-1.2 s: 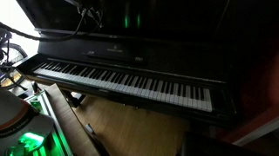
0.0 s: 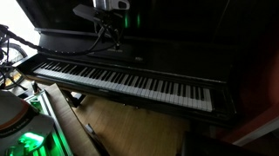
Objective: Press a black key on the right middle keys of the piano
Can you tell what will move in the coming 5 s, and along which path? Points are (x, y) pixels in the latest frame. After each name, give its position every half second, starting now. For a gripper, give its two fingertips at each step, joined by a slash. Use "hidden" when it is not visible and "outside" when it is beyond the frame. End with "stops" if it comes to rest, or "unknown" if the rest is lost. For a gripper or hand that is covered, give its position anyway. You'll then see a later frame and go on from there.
gripper: (118, 50)/(104, 44) (128, 65)/(113, 59) (128, 64)/(113, 58) (137, 71)/(122, 67) (140, 82)/(134, 80) (143, 87)/(143, 87) (147, 87)/(147, 87) (150, 87)/(150, 87) (150, 88)/(150, 88) (150, 88)/(150, 88) (153, 82)/(153, 82)

